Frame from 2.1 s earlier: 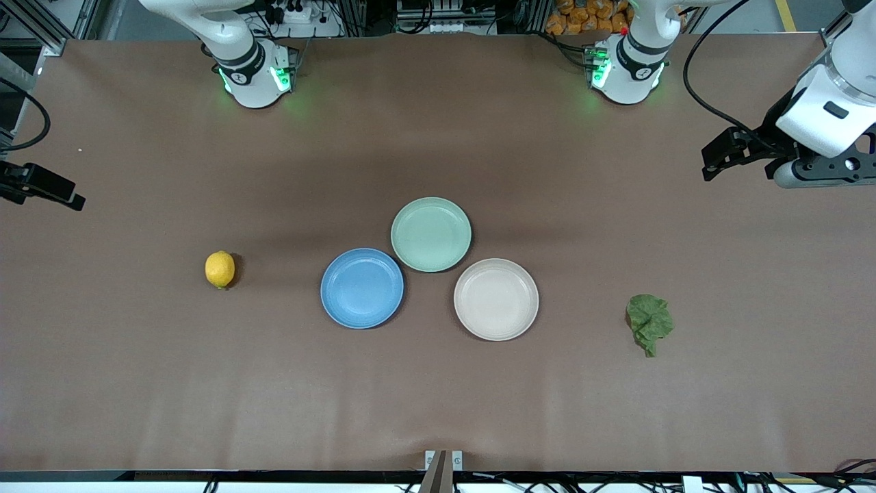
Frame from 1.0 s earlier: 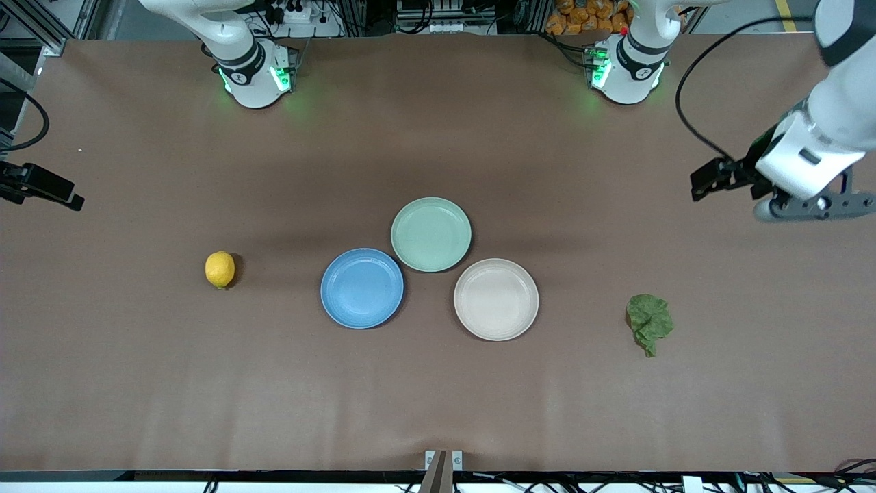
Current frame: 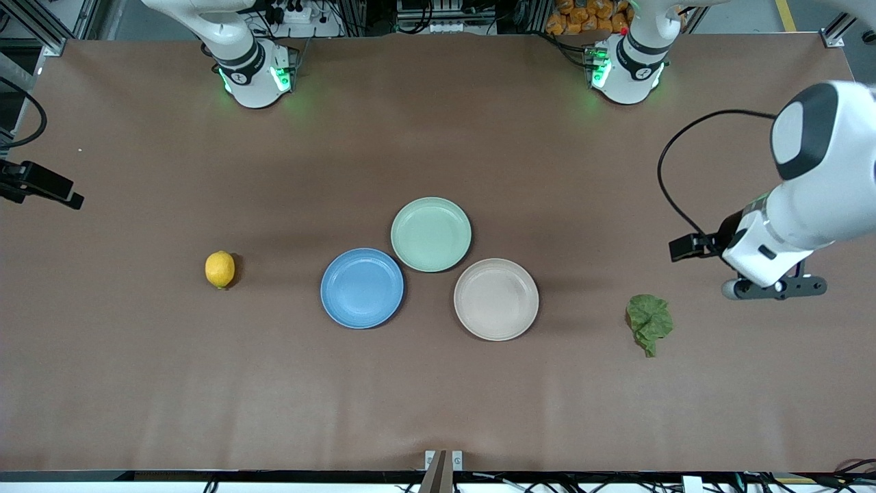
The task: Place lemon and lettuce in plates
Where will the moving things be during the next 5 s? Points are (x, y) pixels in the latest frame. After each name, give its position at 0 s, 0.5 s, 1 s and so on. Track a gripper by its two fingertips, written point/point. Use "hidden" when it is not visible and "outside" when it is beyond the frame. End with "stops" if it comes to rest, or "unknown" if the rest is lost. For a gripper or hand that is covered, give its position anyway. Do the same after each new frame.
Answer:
robot's left gripper: (674, 256)/(722, 254) (657, 296)/(701, 293) (643, 314)/(684, 312) (640, 324)/(679, 321) (635, 329)/(672, 325) (633, 331)/(670, 325) (634, 332)/(670, 324) (633, 335)/(669, 327) (632, 335)/(667, 328) (633, 337)/(665, 331) (642, 337)/(648, 336)
robot's right gripper: (27, 198)/(79, 204) (58, 199)/(109, 203) (92, 219)/(139, 222) (123, 238)/(166, 241) (147, 246)/(187, 249) (173, 257)/(210, 259) (184, 258)/(220, 260) (198, 264)/(232, 267) (203, 268)/(236, 270) stops

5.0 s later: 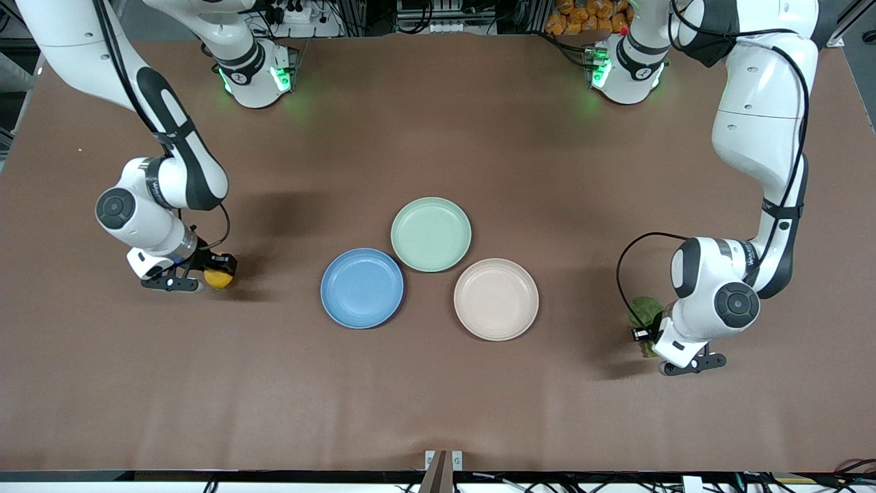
yellow lemon: (218, 273) (228, 281) (264, 286) (308, 290) (334, 287) (352, 285) stops
green lettuce leaf: (647, 323) (651, 327) (655, 334) (642, 331) (605, 322) (561, 310) (510, 294) (500, 299) stops
robot's left gripper: (641, 337)/(649, 336) (649, 339)/(650, 339) (651, 344)/(653, 344) (640, 343)/(642, 342) (610, 335)/(612, 335) (550, 315)/(551, 315) (504, 291)/(505, 291) (492, 292)/(515, 289) (521, 312)/(560, 304) (585, 313)/(627, 302) (634, 278)/(677, 267)
robot's right gripper: (210, 271)/(231, 272) (218, 279)/(241, 279) (258, 284)/(281, 286) (301, 290)/(324, 293) (330, 288)/(352, 292) (344, 283)/(366, 286) (335, 286)/(370, 289) (322, 288)/(359, 293) (287, 284)/(328, 287) (247, 278)/(290, 278) (209, 267)/(252, 267)

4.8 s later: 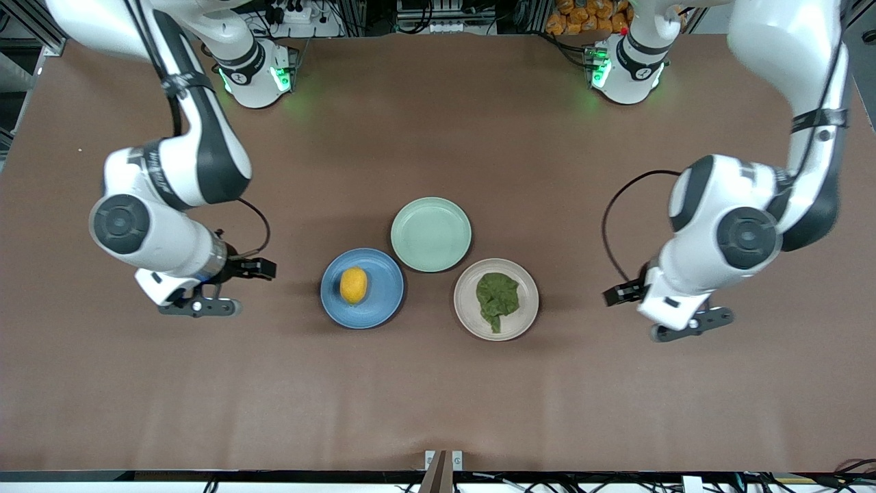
robot's left gripper: (615, 299)/(657, 287) (655, 235)/(698, 224) (672, 209)/(715, 197) (707, 221)/(754, 209) (729, 189)/(787, 187) (744, 168)/(806, 169) stops
robot's right gripper: (224, 274)/(268, 275) (188, 260)/(232, 258) (159, 245)/(203, 244) (131, 221)/(176, 222) (107, 212)/(153, 214) (54, 205)/(105, 209) (26, 190)/(82, 195) (16, 179)/(74, 185) (15, 178)/(73, 183) (28, 176)/(85, 181) (25, 174)/(82, 180)

